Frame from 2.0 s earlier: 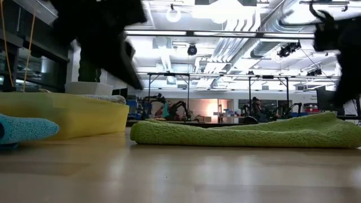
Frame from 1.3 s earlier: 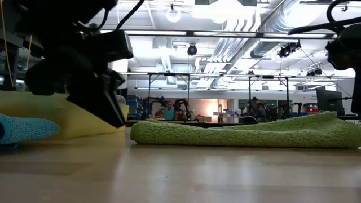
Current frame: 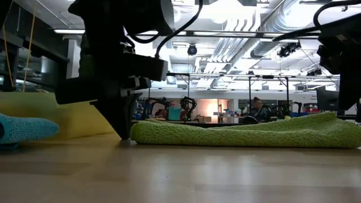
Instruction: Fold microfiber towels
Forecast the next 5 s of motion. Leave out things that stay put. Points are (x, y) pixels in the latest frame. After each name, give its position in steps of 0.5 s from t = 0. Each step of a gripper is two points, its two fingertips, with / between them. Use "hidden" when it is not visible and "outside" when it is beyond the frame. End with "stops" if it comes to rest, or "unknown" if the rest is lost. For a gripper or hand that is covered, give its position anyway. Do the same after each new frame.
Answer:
green microfiber towel: (249, 133) (261, 133) (272, 133) (283, 133) (298, 121) (287, 115) (261, 116) (247, 122) (243, 124) (240, 125) (242, 127)
robot's left gripper: (131, 142)/(131, 142) (137, 141)/(137, 141) (139, 141)/(139, 141) (159, 140)/(159, 140) (189, 141)/(189, 141) (197, 135)/(197, 135) (202, 142)/(202, 142) (203, 142)/(203, 142) (201, 141)/(201, 141) (186, 107)/(186, 107) (209, 99)/(209, 99)
robot's right gripper: (344, 109)/outside (335, 136)/(352, 145) (320, 138)/(335, 147) (353, 136)/(354, 136) outside (306, 75)/(306, 75) (260, 90)/(260, 90) (225, 112)/(226, 112) (211, 95)/(220, 106) (235, 93)/(242, 99) (238, 115)/(243, 118)

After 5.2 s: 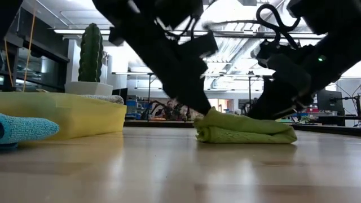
green microfiber towel: (245, 129) (244, 129) (244, 129) (244, 129) (238, 130) (216, 121) (132, 77) (58, 57) (38, 89) (40, 96) (42, 98)
robot's left gripper: (215, 119)/(215, 119) (211, 129)/(211, 129) (215, 71)/(215, 71) (238, 92)/(241, 96) (231, 135)/(236, 146) (214, 141)/(214, 142) (154, 37)/(154, 37) (60, 55)/(61, 55) (47, 83)/(48, 84) (53, 100)/(53, 101) (55, 105)/(56, 107)
robot's right gripper: (247, 121)/(250, 123) (251, 116)/(252, 117) (245, 48)/(248, 52) (247, 10)/(251, 16) (245, 9)/(248, 17) (245, 9)/(248, 17) (246, 11)/(249, 18) (245, 9)/(249, 17) (245, 11)/(249, 18) stops

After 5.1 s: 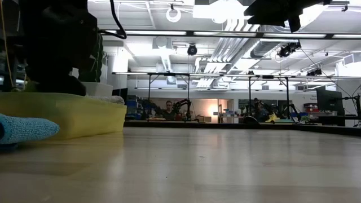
green microfiber towel: (43, 98) (44, 98) (44, 100) (42, 104) (42, 106) (42, 106) (42, 106) (42, 106) (42, 106) (41, 106) (39, 108)
robot's left gripper: (54, 104)/(57, 107) (66, 79)/(69, 88) (71, 68)/(71, 68) (52, 97)/(52, 97) (54, 112)/(54, 112) (80, 87)/(80, 87) (83, 109)/(83, 109) (93, 84)/(93, 84) (45, 81)/(45, 81) (37, 100)/(37, 100) (31, 111)/(31, 111)

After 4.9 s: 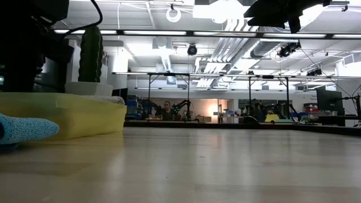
blue microfiber towel: (23, 130) (23, 130) (23, 130) (23, 130) (23, 130) (23, 130) (23, 130) (29, 106) (96, 83) (187, 102) (192, 103)
robot's left gripper: (30, 107)/(30, 107) (41, 97)/(41, 97) outside outside outside outside outside outside (161, 18)/(161, 18) outside (157, 1)/(157, 1)

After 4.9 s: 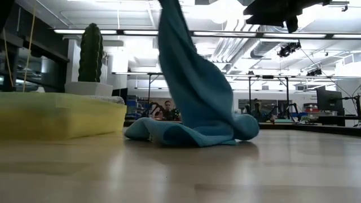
blue microfiber towel: (195, 99) (181, 120) (178, 120) (178, 118) (177, 117) (179, 108) (200, 89) (221, 70) (227, 80) (229, 97) (231, 114)
robot's left gripper: (164, 1)/(164, 1) (102, 66)/(102, 66) (134, 62)/(134, 62) (131, 64)/(131, 64) (131, 64)/(131, 64) (141, 26)/(141, 26) (159, 13)/(159, 13) (174, 16)/(174, 16) (171, 39)/(172, 39) (169, 86)/(169, 86) (157, 90)/(157, 89)
robot's right gripper: (244, 14)/(247, 21) (244, 8)/(245, 17) (264, 66)/(260, 74) (305, 140)/(286, 139) (299, 151)/(286, 147) (273, 81)/(273, 81) outside outside outside (273, 56)/(273, 56) (288, 79)/(288, 79)

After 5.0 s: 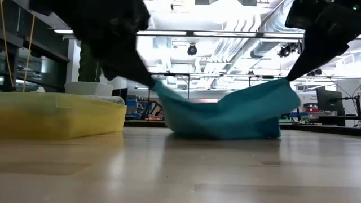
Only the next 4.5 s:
blue microfiber towel: (231, 114) (245, 118) (247, 118) (247, 120) (248, 121) (248, 128) (248, 137) (246, 140) (226, 120) (227, 99)
robot's left gripper: (157, 90)/(157, 89) (146, 101)/(142, 101) (155, 134)/(143, 141) (146, 136)/(132, 144) (144, 137)/(138, 140) (139, 137)/(139, 138) (136, 133)/(136, 133) (115, 159)/(115, 159) (125, 86)/(125, 86) (148, 75)/(148, 75)
robot's right gripper: (288, 79)/(288, 79) (288, 81)/(288, 81) (290, 81)/(290, 81) (293, 82)/(293, 82) (298, 84)/(298, 84) (344, 101)/(344, 101) outside outside outside (309, 46)/(309, 46)

